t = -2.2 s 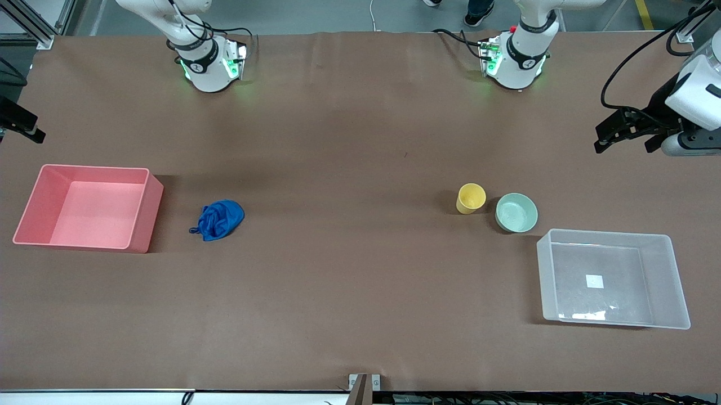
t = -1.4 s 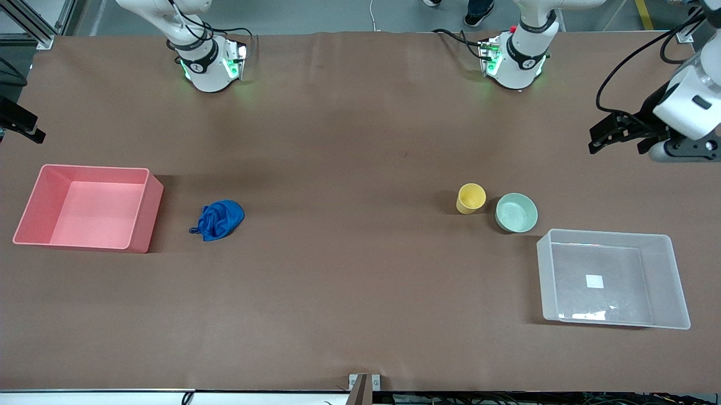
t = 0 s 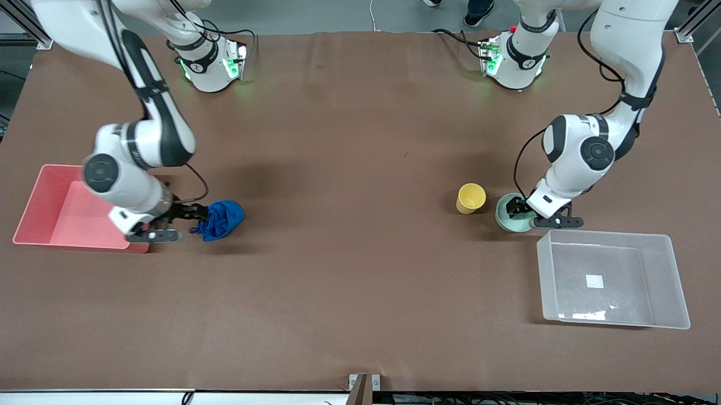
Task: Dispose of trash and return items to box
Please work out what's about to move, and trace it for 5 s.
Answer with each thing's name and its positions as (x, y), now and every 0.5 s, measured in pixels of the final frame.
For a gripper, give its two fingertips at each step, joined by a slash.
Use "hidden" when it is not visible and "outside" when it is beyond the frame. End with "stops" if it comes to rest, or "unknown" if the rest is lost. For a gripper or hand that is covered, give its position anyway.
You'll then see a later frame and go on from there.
crumpled blue cloth: (220, 219) (201, 214) (183, 209) (138, 202) (91, 201) (112, 212) (118, 214) stops
mint green bowl: (516, 213) (529, 208) (542, 203) (569, 224) (598, 267) (591, 273) (584, 274) stops
robot's left gripper: (511, 215)/(538, 216) (517, 215)/(528, 215) (536, 205)/(537, 205) (604, 224)/(605, 224) (616, 272)/(618, 272) (608, 274)/(609, 274) (602, 277)/(614, 276) (618, 262)/(649, 264) (553, 204)/(588, 207) (494, 188)/(523, 196) (474, 194)/(499, 202)
robot's right gripper: (172, 220)/(204, 219) (199, 220)/(217, 219) (204, 215)/(209, 215) (96, 194)/(102, 195) (73, 201)/(79, 201) (95, 209)/(100, 209) (83, 216)/(109, 211) (20, 181)/(66, 181) outside/(33, 126) outside/(35, 140) outside/(38, 140)

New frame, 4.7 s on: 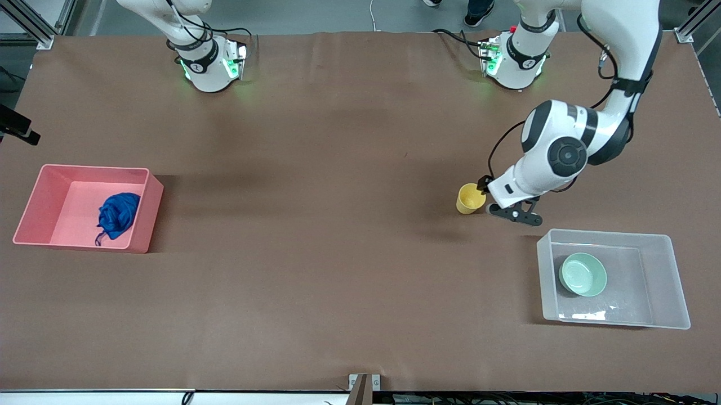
yellow cup: (471, 198) (471, 198) (469, 198) (523, 220) (582, 261) stops
robot's left gripper: (483, 192)/(511, 199) (471, 195)/(490, 201) (479, 200)/(480, 200) (534, 222)/(535, 222) (598, 263)/(599, 263) (598, 264)/(600, 264) (602, 267)/(619, 270) (623, 243)/(665, 249) (598, 177)/(644, 181) (608, 145)/(658, 147) (607, 139)/(656, 141)

